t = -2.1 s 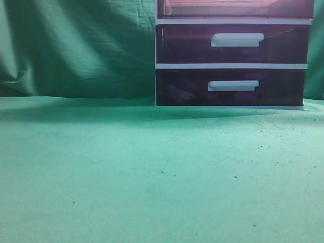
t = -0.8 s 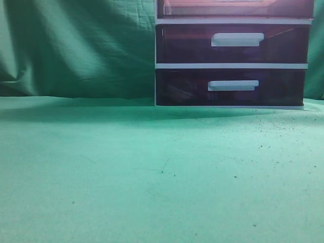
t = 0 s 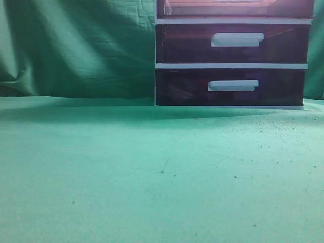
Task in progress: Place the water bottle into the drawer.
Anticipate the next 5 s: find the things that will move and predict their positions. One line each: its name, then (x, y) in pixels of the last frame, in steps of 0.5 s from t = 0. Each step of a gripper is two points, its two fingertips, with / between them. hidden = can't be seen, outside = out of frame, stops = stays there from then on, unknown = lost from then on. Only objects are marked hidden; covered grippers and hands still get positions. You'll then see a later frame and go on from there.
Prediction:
black robot gripper: outside outside outside outside outside outside outside outside outside (281, 9)/(263, 0) (269, 19)/(249, 0)

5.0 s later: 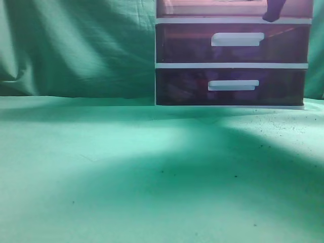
translucent purple drawer: (235, 7) (238, 6) (240, 5) (241, 4) (241, 4) (241, 4) (241, 5) (241, 5) (241, 5) (241, 5) (238, 6)
clear water bottle: hidden hidden hidden hidden hidden hidden hidden (183, 3) (195, 3) (242, 4) (235, 5)
black robot gripper: (268, 20)/(248, 0) (283, 11)/(262, 0) (307, 7)/(283, 0) (320, 5)/(296, 0) (320, 6)/(296, 0) (319, 6)/(295, 0) (320, 8)/(296, 0) (320, 9)/(296, 0) (319, 9)/(295, 0) (318, 9)/(294, 0) (304, 11)/(280, 0)

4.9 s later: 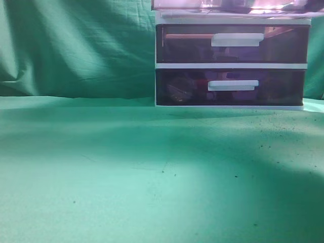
translucent purple drawer: (239, 6) (233, 7) (228, 8) stops
clear water bottle: (237, 5) (222, 7) (216, 9) stops
black robot gripper: (310, 10)/(286, 0) (271, 18)/(249, 0) (264, 20)/(236, 1) (253, 15)/(224, 3) outside outside outside outside outside outside outside

